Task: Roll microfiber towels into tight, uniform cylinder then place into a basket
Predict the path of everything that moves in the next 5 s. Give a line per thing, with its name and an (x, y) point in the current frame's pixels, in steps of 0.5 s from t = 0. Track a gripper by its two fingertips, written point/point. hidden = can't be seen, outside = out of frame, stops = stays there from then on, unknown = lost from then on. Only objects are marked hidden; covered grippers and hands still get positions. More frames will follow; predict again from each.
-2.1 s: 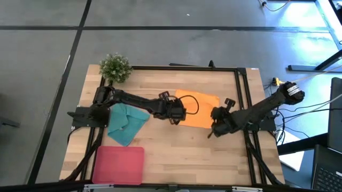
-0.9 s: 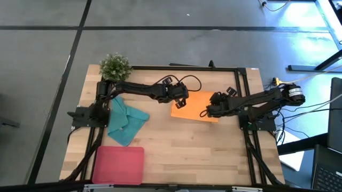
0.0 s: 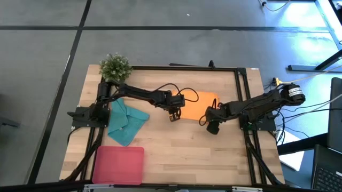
orange microfiber towel: (195, 105) (193, 106) (189, 110) (189, 110) (189, 110) (189, 116) (189, 121) (189, 121) (188, 121) stops
robot's left gripper: (175, 106)/(176, 109) (173, 116)/(174, 118) (176, 127)/(177, 130) (174, 113)/(175, 115) (166, 113)/(167, 115) (168, 124)/(169, 127) (173, 134)/(174, 137) (173, 125)/(174, 128) (172, 129)/(173, 132) (173, 137)/(174, 139) (174, 137)/(175, 140)
robot's right gripper: (210, 123)/(212, 118) (211, 118)/(213, 113) (209, 109)/(212, 105) (204, 113)/(207, 108) (202, 113)/(205, 108) (207, 110)/(210, 105) (206, 105)/(208, 100) (200, 116)/(201, 111) (199, 125)/(199, 120) (198, 120)/(199, 115) (203, 137)/(201, 132)

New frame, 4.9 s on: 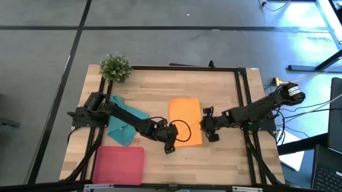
orange microfiber towel: (185, 122) (185, 122) (185, 122) (185, 122) (184, 120) (183, 116) (181, 111) stops
robot's left gripper: (174, 136)/(175, 139) (174, 139)/(174, 142) (174, 139)/(175, 142) (174, 140)/(175, 142) (173, 141)/(174, 144) (173, 141)/(174, 144) (174, 140)/(174, 143) (174, 140)/(175, 143) (174, 140)/(174, 143) (175, 136)/(176, 139) (175, 128)/(176, 131)
robot's right gripper: (201, 131)/(199, 125) (204, 145)/(201, 140) (202, 145)/(199, 140) (199, 142)/(199, 141) (196, 136)/(196, 136) (192, 121)/(192, 121) (191, 107)/(191, 107) (195, 106)/(195, 106) (195, 110)/(195, 108) (195, 110)/(196, 103) (197, 124)/(196, 117)

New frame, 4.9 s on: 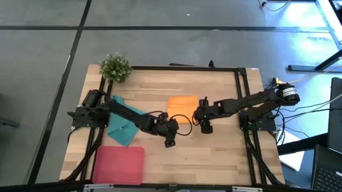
orange microfiber towel: (182, 109) (182, 109) (182, 109) (182, 109) (182, 109) (182, 109) (182, 112) (184, 122) (185, 127) stops
robot's left gripper: (175, 128)/(176, 131) (174, 125)/(175, 128) (174, 123)/(175, 125) (173, 119)/(174, 123) (174, 119)/(174, 123) (173, 120)/(173, 124) (172, 124)/(172, 125) (171, 138)/(171, 138) (173, 144)/(173, 144) (173, 137)/(173, 137) (173, 131)/(173, 131)
robot's right gripper: (197, 122)/(196, 115) (197, 125)/(196, 118) (197, 125)/(196, 118) (197, 125)/(196, 118) (196, 123)/(194, 117) (195, 124)/(194, 117) (194, 123)/(194, 123) (197, 136)/(197, 136) (198, 143)/(198, 142) (197, 140)/(197, 139) (196, 138)/(196, 138)

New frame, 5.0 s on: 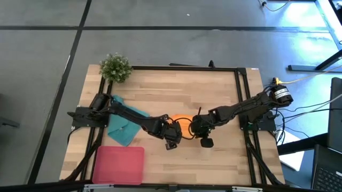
orange microfiber towel: (185, 126) (186, 125) (187, 124) (187, 124) (188, 123) (188, 122) (189, 122) (190, 128) stops
robot's right gripper: (196, 138)/(196, 138) (196, 138)/(196, 138) (196, 137)/(196, 136) (196, 135)/(196, 135) (197, 128)/(197, 128) (199, 126)/(199, 125) (198, 124)/(198, 124) (199, 134)/(199, 134) (199, 136)/(199, 136) (196, 129)/(196, 129) (196, 131)/(196, 129)

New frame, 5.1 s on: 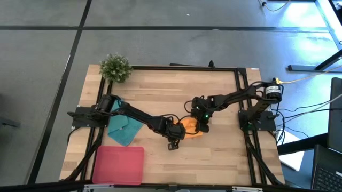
robot's right gripper: (196, 132)/(196, 129) (195, 132)/(195, 129) (195, 132)/(195, 129) (195, 132)/(195, 129) (195, 131)/(195, 129) (195, 131)/(195, 129) (194, 131)/(194, 129) (194, 131)/(194, 129) (194, 125)/(194, 122) (199, 138)/(196, 134) (197, 136)/(195, 132)

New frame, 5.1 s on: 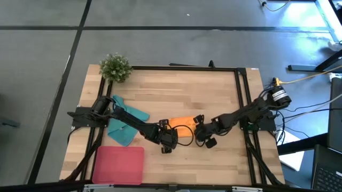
robot's left gripper: (170, 136)/(170, 136) (170, 136)/(170, 136) (169, 137)/(169, 137) (170, 138)/(170, 138) (170, 138)/(170, 138) (170, 140)/(170, 140) (170, 145)/(170, 145) stops
robot's right gripper: (197, 135)/(195, 131) (196, 133)/(195, 130) (197, 135)/(197, 135) (197, 140)/(197, 139) (196, 137)/(196, 137) (197, 135)/(197, 134) (196, 131)/(196, 131) (193, 128)/(193, 128) (189, 123)/(189, 123) (186, 119)/(186, 119) (185, 120)/(185, 120)

